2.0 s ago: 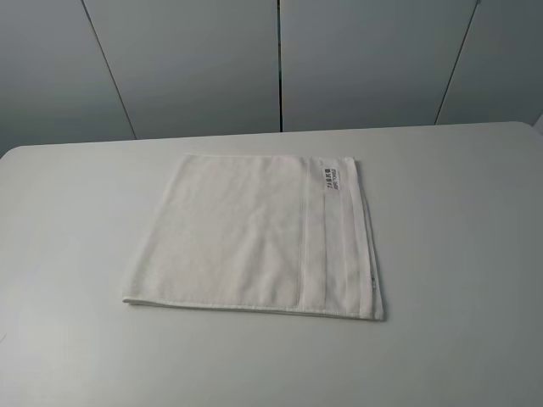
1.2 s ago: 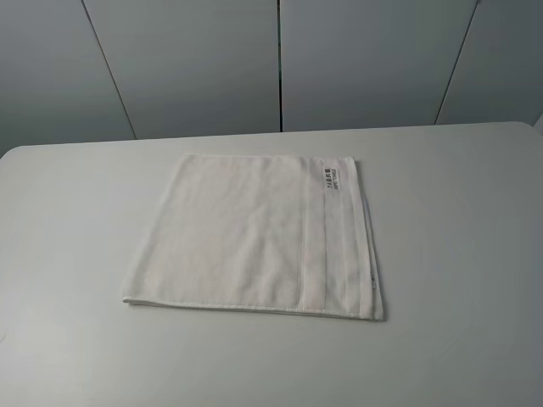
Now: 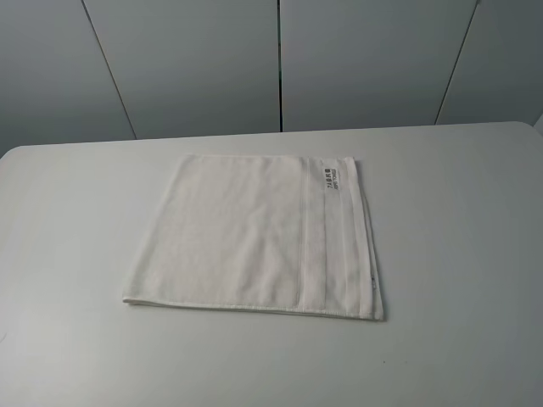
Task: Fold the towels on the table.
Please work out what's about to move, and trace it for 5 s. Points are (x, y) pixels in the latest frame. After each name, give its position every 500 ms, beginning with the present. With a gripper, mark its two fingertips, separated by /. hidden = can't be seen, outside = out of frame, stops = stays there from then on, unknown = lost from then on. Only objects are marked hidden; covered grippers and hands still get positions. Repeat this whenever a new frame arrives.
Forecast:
left gripper: outside outside outside (24, 202)/(20, 172) (112, 281)/(119, 227) (122, 330)/(137, 275) (127, 339)/(143, 285) (128, 338)/(144, 285) stops
right gripper: outside outside outside (477, 231)/(518, 162) (395, 282)/(404, 209) (380, 291)/(387, 221) (377, 289)/(384, 220) (378, 312)/(378, 245) (379, 334)/(372, 270) (377, 347)/(368, 285) (373, 354)/(364, 292)

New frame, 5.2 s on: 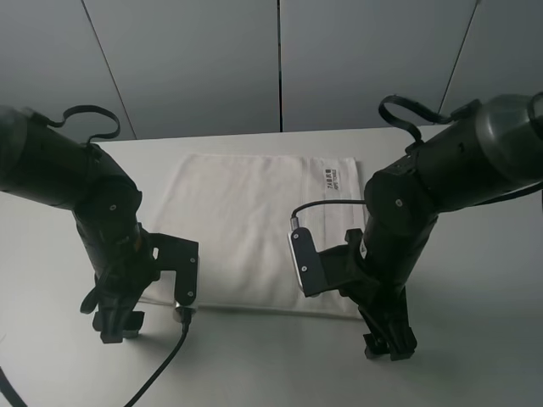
white towel: (258, 235) (260, 235) (260, 235) (262, 234) (266, 231) (267, 236) (262, 247) (262, 246) (268, 243) (273, 240) (276, 234)
left gripper: (131, 336)/(147, 284) (131, 336)/(147, 284) (135, 323)/(145, 289) (144, 294)/(145, 290) (149, 282)/(150, 277) (139, 282)/(141, 277) (123, 274)/(124, 269) (130, 255)/(131, 250) (144, 229)/(144, 224) (158, 202)/(158, 197) (168, 185)/(168, 180)
right gripper: (372, 356)/(362, 294) (359, 326)/(355, 299) (352, 308)/(351, 302) (351, 309)/(350, 303) (352, 311)/(351, 305) (358, 317)/(357, 311) (362, 323)/(361, 316) (368, 307)/(368, 300) (363, 272)/(364, 265) (356, 234)/(358, 228) (351, 206)/(353, 200)

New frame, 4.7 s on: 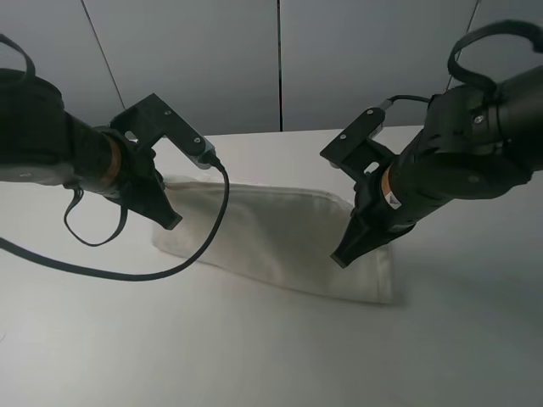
white towel: (276, 238) (276, 230) (282, 223) (286, 228) stops
left gripper: (164, 190)/(164, 185) (171, 181)/(171, 176) (182, 181)/(181, 176) (186, 200)/(168, 180) (189, 190)/(152, 175) (184, 196)/(144, 184) (178, 202)/(136, 192) (179, 207)/(136, 199) (183, 213)/(141, 206) stops
right gripper: (353, 217)/(355, 211) (350, 197)/(352, 191) (361, 188)/(363, 183) (362, 224)/(383, 199) (364, 239)/(413, 213) (363, 233)/(420, 216) (361, 228)/(426, 220) (360, 227)/(428, 222) (358, 228)/(426, 223) (357, 229)/(423, 225) (356, 231)/(420, 227)

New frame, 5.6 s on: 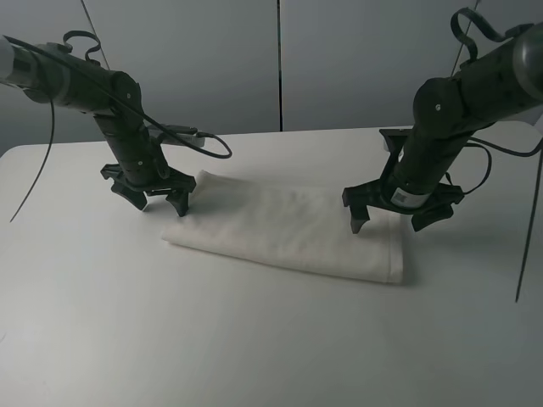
white towel: (287, 230) (287, 230) (287, 230) (285, 229) (284, 228) (284, 227) (273, 222) (252, 220) (237, 218) (228, 217) (225, 216)
right gripper: (355, 232)/(416, 230) (353, 238)/(413, 236) (352, 241)/(407, 239) (356, 239)/(390, 236) (359, 236)/(372, 233) (360, 234)/(369, 229) (334, 208)/(343, 204) (273, 196)/(282, 193) (230, 185)/(238, 184) (208, 178)/(216, 178) (201, 179)/(208, 179)

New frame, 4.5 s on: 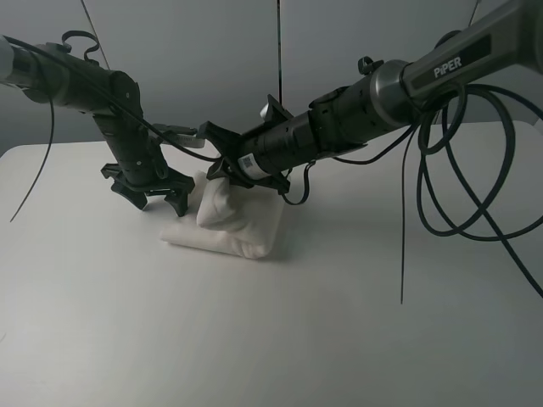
left gripper: (182, 215)/(143, 209) (181, 216)/(142, 210) (177, 218)/(137, 210) (167, 203)/(127, 190) (158, 170)/(117, 156) (155, 163)/(114, 147) (152, 155)/(111, 139) (95, 127)/(42, 111) (60, 109)/(0, 95) outside outside
right gripper: (209, 178)/(216, 178) (201, 179)/(209, 179) (196, 178)/(204, 178) (197, 180)/(204, 180) (197, 178)/(210, 178) (196, 172)/(231, 169) (196, 166)/(253, 159) (305, 130)/(350, 110) (420, 145)/(453, 120) (521, 219)/(541, 199) outside

